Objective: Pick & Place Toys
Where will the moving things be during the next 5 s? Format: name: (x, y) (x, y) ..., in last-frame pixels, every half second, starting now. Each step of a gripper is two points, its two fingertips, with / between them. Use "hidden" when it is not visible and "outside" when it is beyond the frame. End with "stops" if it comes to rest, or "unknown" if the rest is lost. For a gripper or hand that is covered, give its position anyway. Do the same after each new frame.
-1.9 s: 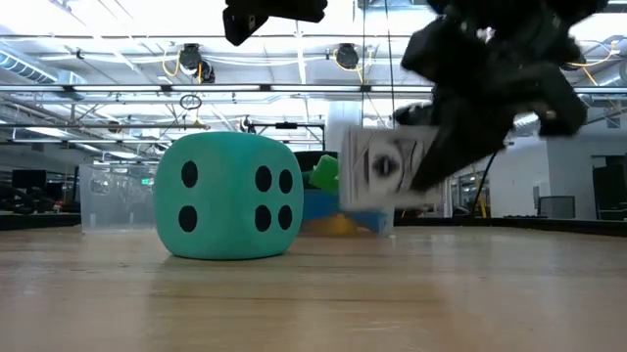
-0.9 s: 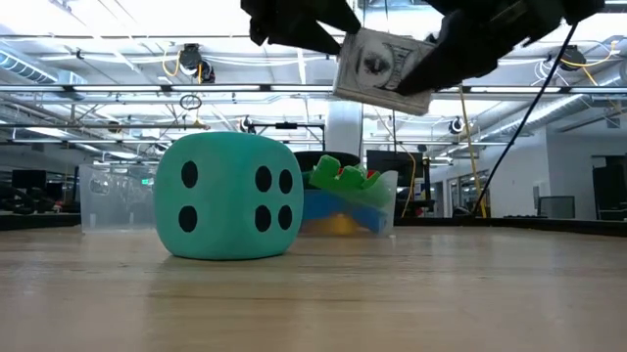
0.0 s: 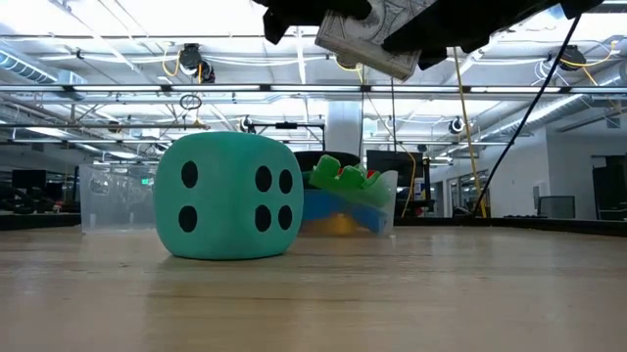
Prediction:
playing card box: (375, 32) (247, 61) hidden hidden hidden hidden hidden hidden hidden hidden (209, 201)
teal foam die: (228, 196) (228, 196) (228, 196) (228, 196) (228, 196) (228, 196) (237, 192) (242, 193) (257, 195) (262, 177) (245, 113)
robot's left gripper: (366, 15)/(370, 6) (253, 51)/(257, 52) (219, 151)/(222, 154) (228, 170)/(234, 180) (221, 140)/(234, 148) (214, 123)/(233, 80) (204, 178)/(234, 138) (220, 197)/(252, 137) (224, 182)/(232, 169) (245, 148)/(248, 143) (234, 61)/(235, 60)
robot's right gripper: (383, 51)/(377, 58) (422, 56)/(408, 68) (421, 77)/(413, 83) (421, 88)/(414, 92) (422, 88)/(415, 93) (429, 81)/(419, 87) (441, 37)/(428, 49) (445, 30)/(431, 42) stops

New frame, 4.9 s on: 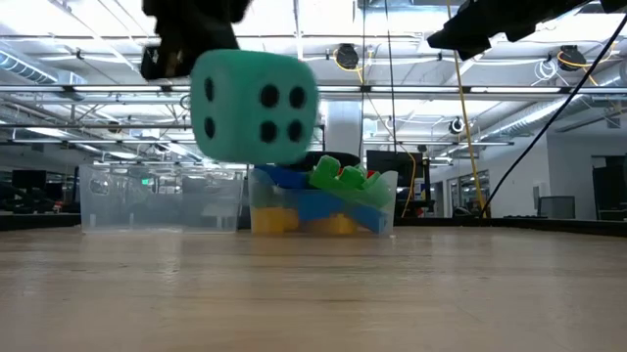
teal foam die: (255, 108) (207, 135) (159, 163) (121, 186) (122, 189) (122, 193) (119, 198) stops
clear plastic bin: (162, 198) (157, 198) (152, 198) stops
robot's left gripper: (247, 74)/(248, 73) (164, 67)/(165, 67) (146, 121)/(146, 121) (131, 153)/(128, 158) (138, 148)/(134, 158) (132, 127)/(126, 134) outside outside outside outside outside
robot's right gripper: (444, 31)/(432, 41) (444, 30)/(432, 41) (444, 30)/(432, 41) (444, 30)/(432, 41) (444, 31)/(432, 41) (444, 31)/(432, 41) (449, 43)/(437, 53) (449, 42)/(437, 53) (443, 29)/(432, 40) (445, 32)/(433, 43) (453, 22)/(439, 34)

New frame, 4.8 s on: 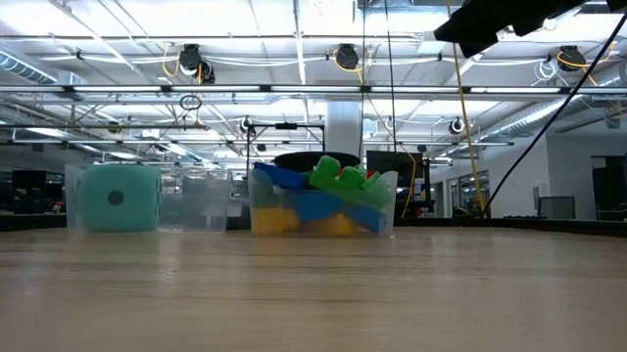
red foam die: hidden hidden hidden (106, 195) (111, 192) (116, 189) (131, 174) (160, 139) (189, 104) (195, 131) (187, 185)
robot's left gripper: outside outside outside (186, 15)/outside (235, 1)/outside (132, 123)/(100, 121) (144, 181)/(110, 223) (136, 189)/(112, 217) (174, 89)/(166, 96) (193, 108)/(191, 115) (194, 148)/(190, 158)

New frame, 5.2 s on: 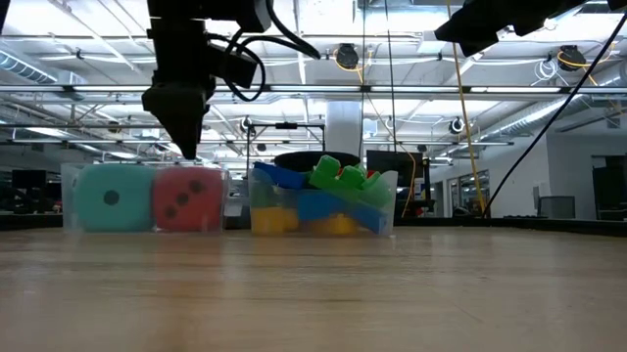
robot's left gripper: (196, 146)/(191, 161) (211, 47)/(212, 39) (176, 70)/(186, 51) (167, 107)/(164, 84) (157, 123)/(151, 104) stops
robot's right gripper: (453, 23)/(439, 34) (454, 25)/(440, 36) (454, 24)/(440, 36) outside/(474, 1) (517, 45)/(503, 56) (564, 13)/(536, 30) (550, 31)/(526, 48) stops

